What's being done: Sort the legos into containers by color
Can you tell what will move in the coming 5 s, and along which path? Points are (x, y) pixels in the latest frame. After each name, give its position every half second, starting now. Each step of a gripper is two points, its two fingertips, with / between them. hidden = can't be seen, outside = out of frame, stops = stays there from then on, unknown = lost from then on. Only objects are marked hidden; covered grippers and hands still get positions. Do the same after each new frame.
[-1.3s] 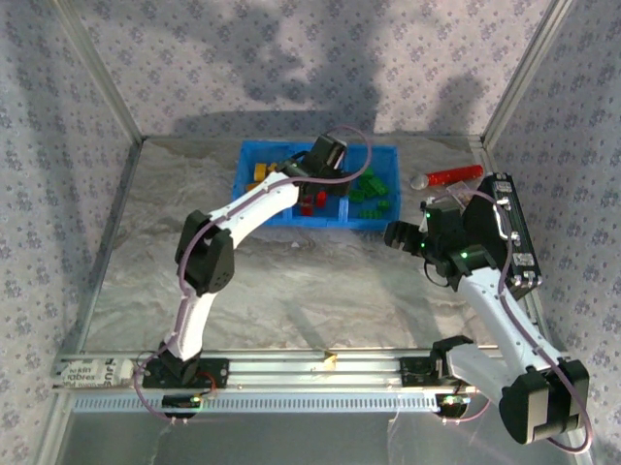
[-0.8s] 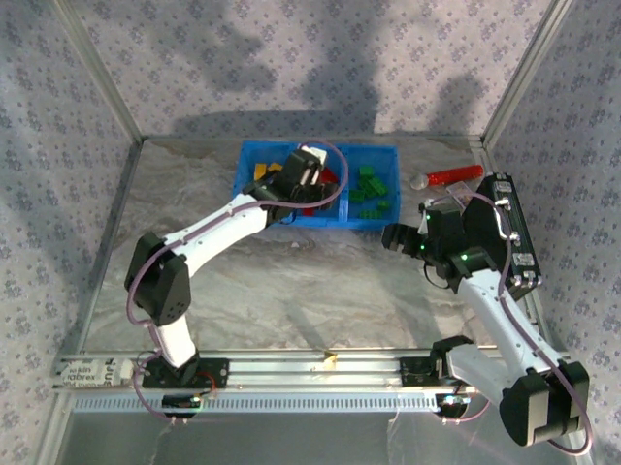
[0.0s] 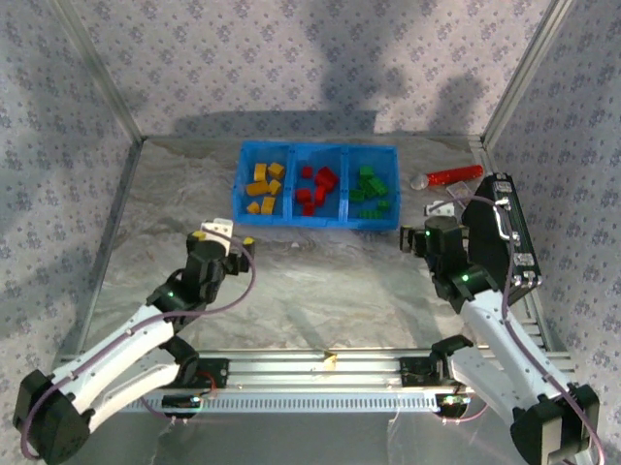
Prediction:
robot's left gripper: (207, 234)/(245, 240) (175, 239)/(213, 236) (159, 255)/(195, 247) (164, 240)/(199, 234) (164, 237)/(198, 230) (184, 231)/(218, 232) (186, 229)/(221, 232) (178, 216)/(212, 215) (175, 221)/(208, 218) stops
robot's right gripper: (411, 228)/(449, 229) (420, 257)/(456, 260) (424, 248)/(460, 254) (439, 243)/(474, 255) (431, 229)/(465, 239) (413, 227)/(448, 228) (421, 213)/(455, 216) stops

